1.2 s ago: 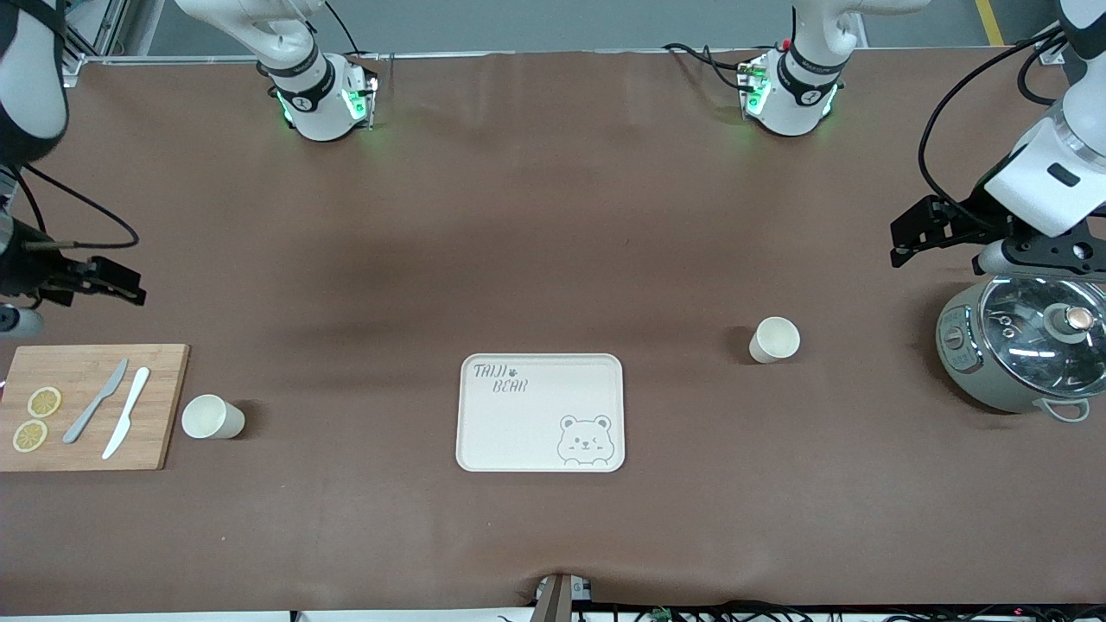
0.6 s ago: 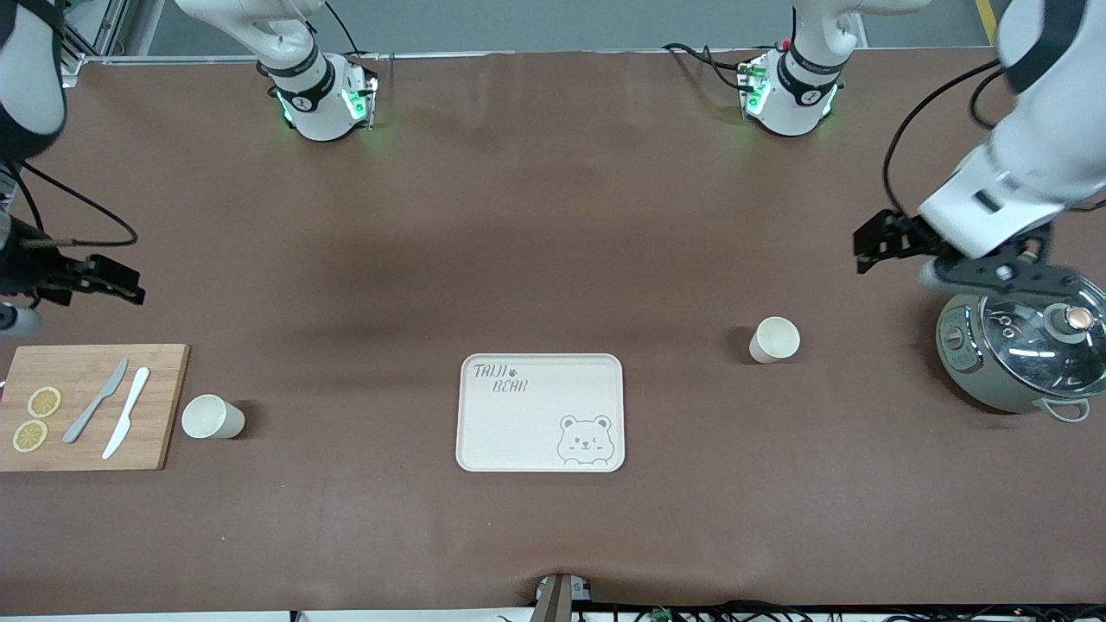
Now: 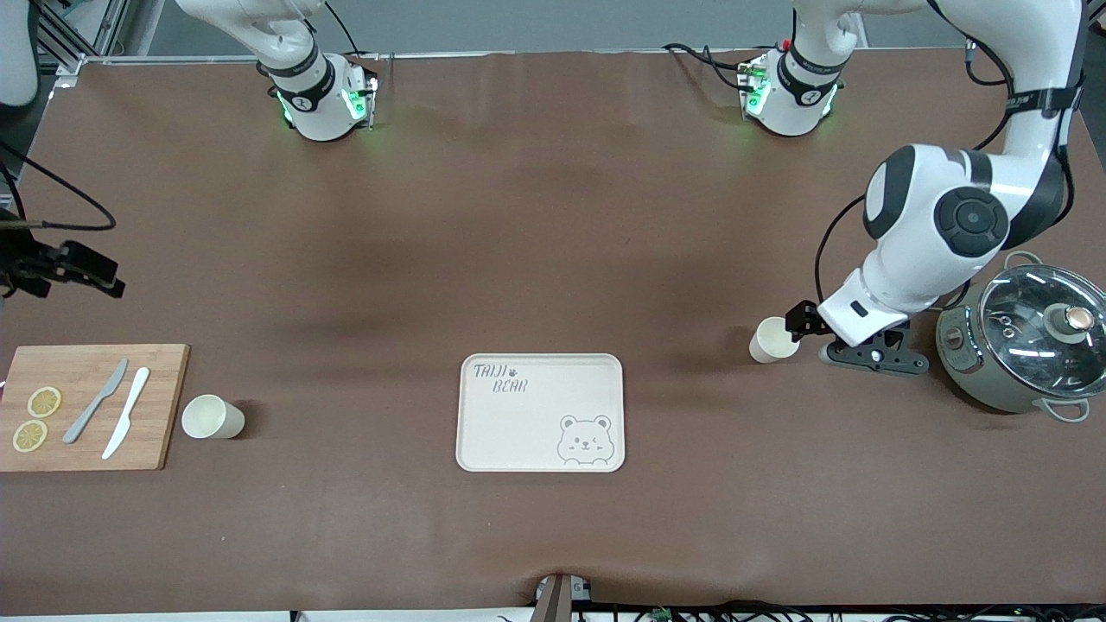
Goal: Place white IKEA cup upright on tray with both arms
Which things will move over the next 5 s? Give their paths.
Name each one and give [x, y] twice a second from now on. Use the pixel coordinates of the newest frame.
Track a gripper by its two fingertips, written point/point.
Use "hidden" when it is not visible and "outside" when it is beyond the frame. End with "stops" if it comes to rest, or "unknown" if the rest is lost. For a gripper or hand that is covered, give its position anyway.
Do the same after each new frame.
white cup: [774, 340] [774, 340] [774, 340] [774, 340] [762, 346] [723, 366] [683, 386] [613, 401] [596, 398] [583, 394] [571, 389]
white cup: [213, 416] [213, 416] [213, 416] [213, 416] [214, 418] [219, 425] [225, 432] [267, 443] hidden hidden hidden
robot's left gripper: [795, 338]/[851, 347] [788, 349]/[839, 356] [775, 345]/[822, 352] [768, 345]/[812, 352] [781, 351]/[792, 353] [785, 374]/[787, 374] [702, 390]/[704, 390] [627, 410]/[628, 410] [590, 401]/[591, 400] [581, 392]/[583, 391] [577, 394]/[591, 391]
robot's right gripper: [52, 291]/[120, 291] [99, 360]/[161, 360] [140, 400]/[197, 401] [177, 425]/[229, 425] [204, 428]/[252, 428] [226, 427]/[255, 427] [240, 435]/[242, 435] [279, 446]/[281, 445] [354, 430]/[356, 429] [428, 418]/[430, 418] [479, 408]/[481, 408]

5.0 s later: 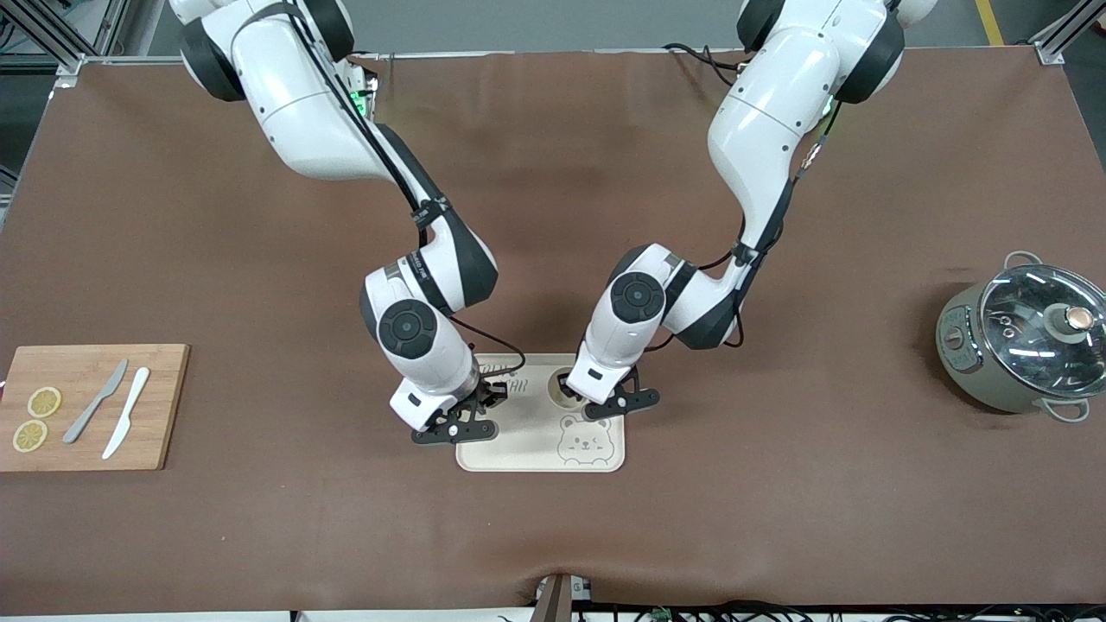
robot's left gripper: [577, 395]/[593, 392] [582, 401]/[628, 385] [685, 423]/[738, 407] [824, 439]/[883, 435] [852, 410]/[914, 412] [879, 326]/[947, 329] [933, 275]/[1011, 279] [940, 256]/[1017, 267] [933, 251]/[1008, 262] stops
robot's right gripper: [479, 408]/[481, 408] [492, 402]/[493, 402] [492, 401]/[501, 400] [472, 405]/[516, 401] [454, 413]/[505, 410] [392, 422]/[446, 424] [260, 427]/[319, 434] [165, 410]/[226, 421] [72, 370]/[138, 379] [57, 330]/[124, 335] [42, 300]/[110, 301]

